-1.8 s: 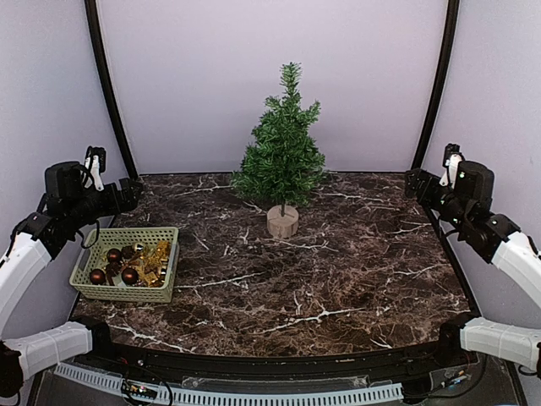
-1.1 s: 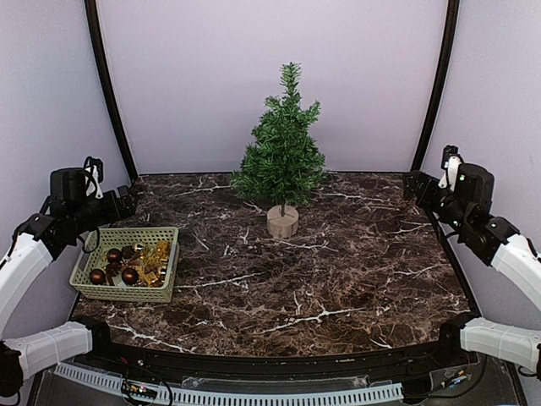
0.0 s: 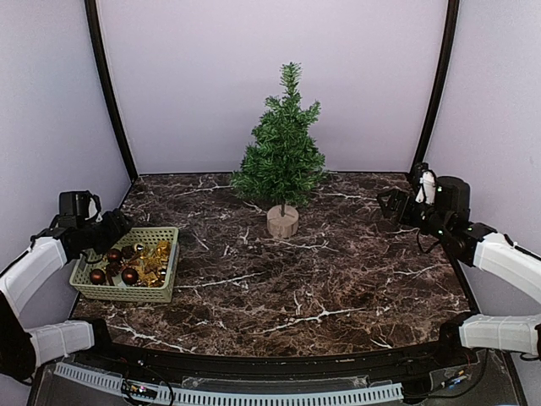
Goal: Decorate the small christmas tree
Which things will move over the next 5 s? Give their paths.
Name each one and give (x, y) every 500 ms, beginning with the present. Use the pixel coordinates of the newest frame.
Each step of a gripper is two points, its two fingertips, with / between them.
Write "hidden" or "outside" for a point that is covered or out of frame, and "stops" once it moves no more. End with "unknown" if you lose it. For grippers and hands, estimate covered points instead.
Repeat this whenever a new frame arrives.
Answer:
thin wire string lights: (135, 264) (135, 264) (134, 259) (132, 250) (134, 227) (132, 229) (128, 239) (126, 240) (141, 205) (181, 158) (215, 156)
robot's left gripper: (118, 236)/(133, 222) (117, 237)/(132, 223) (119, 227)/(129, 219) (124, 217)/(125, 216) (124, 177)/(126, 176) (105, 175)/(120, 167) (83, 225)/(109, 210) (96, 225)/(102, 221) (118, 187)/(118, 187) (162, 132)/(162, 132) (191, 133)/(191, 133)
robot's right gripper: (378, 196)/(402, 203) (377, 198)/(402, 205) (375, 199)/(400, 207) (377, 197)/(401, 205) (377, 195)/(401, 203) (368, 190)/(390, 195) (360, 201)/(383, 205) (356, 201)/(380, 205) (351, 199)/(374, 201) (310, 185)/(334, 178) (247, 188)/(274, 175)

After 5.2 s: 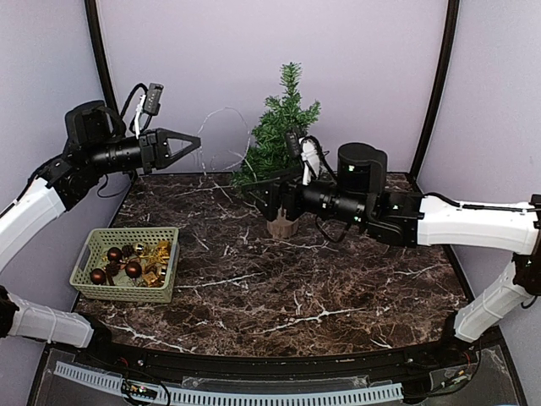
thin wire string lights: (224, 161) (230, 168) (236, 173) (250, 175) (279, 175) (302, 169) (304, 168) (306, 167) (306, 167) (302, 165) (299, 162)
robot's left gripper: (199, 142)/(199, 142) (204, 157)/(204, 157) (205, 163)/(205, 163) (208, 171)/(208, 171) (189, 175)/(199, 185) (174, 214)/(199, 221) (168, 222)/(189, 227) (175, 222)/(185, 225) (177, 220)/(182, 221) (173, 216)/(173, 216) (154, 200)/(155, 200)
robot's right gripper: (243, 189)/(271, 176) (280, 161)/(308, 158) (254, 161)/(280, 153) (252, 160)/(257, 158) (317, 135)/(317, 135) (362, 135)/(362, 135) (366, 140)/(367, 140) (373, 139)/(373, 139) stops

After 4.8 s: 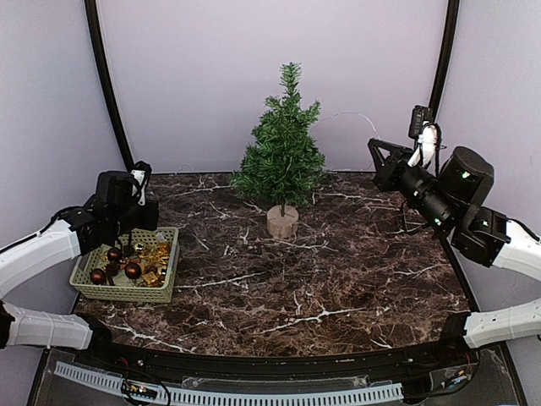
thin wire string lights: (298, 163) (301, 161) (317, 161) (318, 164) (303, 191) (296, 217) (283, 216) (270, 213) (269, 211) (288, 223) (306, 230)
robot's left gripper: (155, 206)/(155, 206) (182, 186)/(183, 187) (224, 183)/(225, 183) (195, 176)/(196, 177) (207, 200)/(208, 201) (219, 214)/(220, 214) (216, 209)/(217, 210) (216, 204)/(217, 205) (211, 191)/(212, 192) (204, 181)/(205, 182) (212, 200)/(223, 208)
robot's right gripper: (370, 142)/(370, 142) (405, 136)/(406, 136) (462, 108)/(463, 108) (440, 107)/(441, 107) (406, 183)/(407, 183) (393, 200)/(424, 212) (331, 220)/(352, 215) (279, 230)/(304, 223) (295, 213)/(304, 213) (328, 222)/(332, 222) (338, 212)/(339, 212)

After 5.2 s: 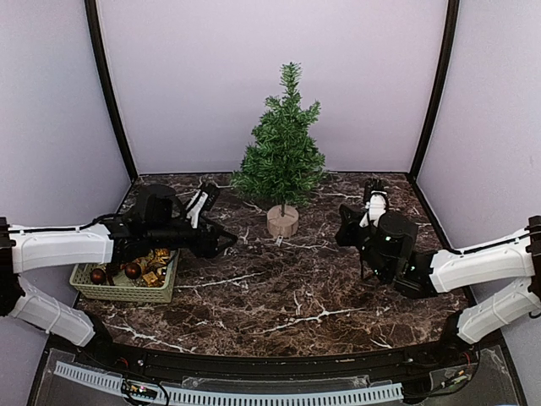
thin wire string lights: (310, 230) (310, 232) (310, 233) (304, 233) (293, 232) (290, 224) (299, 200) (304, 184) (297, 178) (292, 177) (292, 177)
robot's left gripper: (223, 228)/(236, 239) (247, 234)/(261, 246) (266, 232)/(274, 240) (271, 238)/(271, 238) (270, 236)/(270, 236) (258, 226)/(259, 226) (257, 205)/(257, 206) (270, 193)/(271, 194) (253, 182)/(253, 182) (249, 168)/(249, 168) (253, 166)/(254, 166)
robot's right gripper: (342, 206)/(342, 206) (341, 214)/(343, 214) (342, 213)/(345, 213) (323, 218)/(334, 218) (305, 219)/(316, 218) (321, 220)/(321, 220) (342, 193)/(343, 193) (352, 174)/(353, 174) (339, 178)/(340, 178) (326, 187)/(326, 186) (326, 187)/(326, 187)

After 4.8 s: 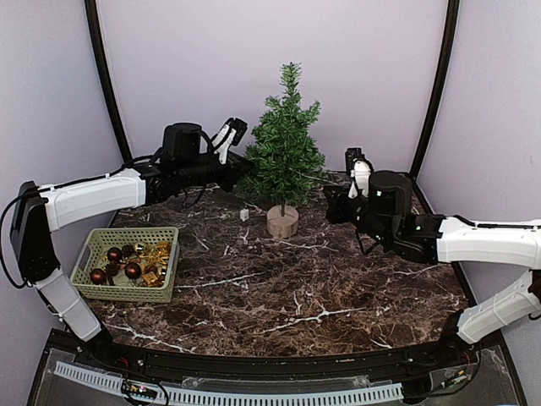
robot's right gripper: (325, 188)/(325, 188) (327, 185)/(328, 185) (326, 190)/(326, 190) (331, 205)/(331, 205) (333, 204)/(334, 204) (334, 203)/(334, 203) (332, 205)/(332, 205) (329, 204)/(330, 204) (330, 205)/(331, 205) (331, 204)/(332, 204) (337, 205)/(338, 205)

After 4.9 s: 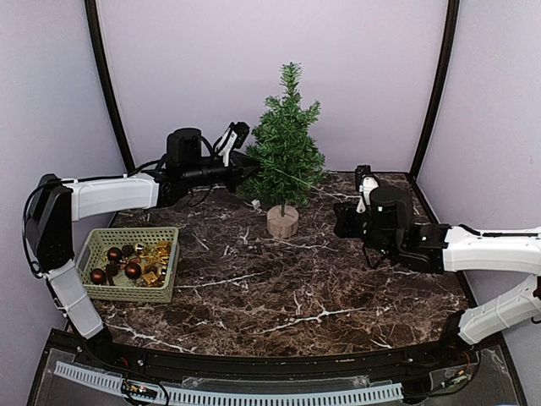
thin wire string lights: (298, 181) (299, 184) (300, 186) (302, 185) (304, 185) (303, 187) (301, 191) (299, 194) stops
robot's left gripper: (261, 164)/(261, 165) (261, 170)/(265, 175) (238, 157)/(250, 169) (240, 174)/(255, 181) (252, 184)/(259, 187) (254, 181)/(254, 182) (249, 174)/(250, 175) (244, 169)/(245, 169) (235, 164)/(248, 168) (234, 170)/(255, 173) (266, 206)/(288, 205)
robot's right gripper: (336, 205)/(336, 205) (341, 205)/(342, 205) (350, 193)/(350, 194) (356, 189)/(356, 189) (360, 186)/(360, 186) (371, 191)/(372, 191) (348, 215)/(348, 215) (337, 235)/(337, 235) (333, 220)/(334, 220) (330, 221)/(330, 221) (328, 221)/(328, 221)

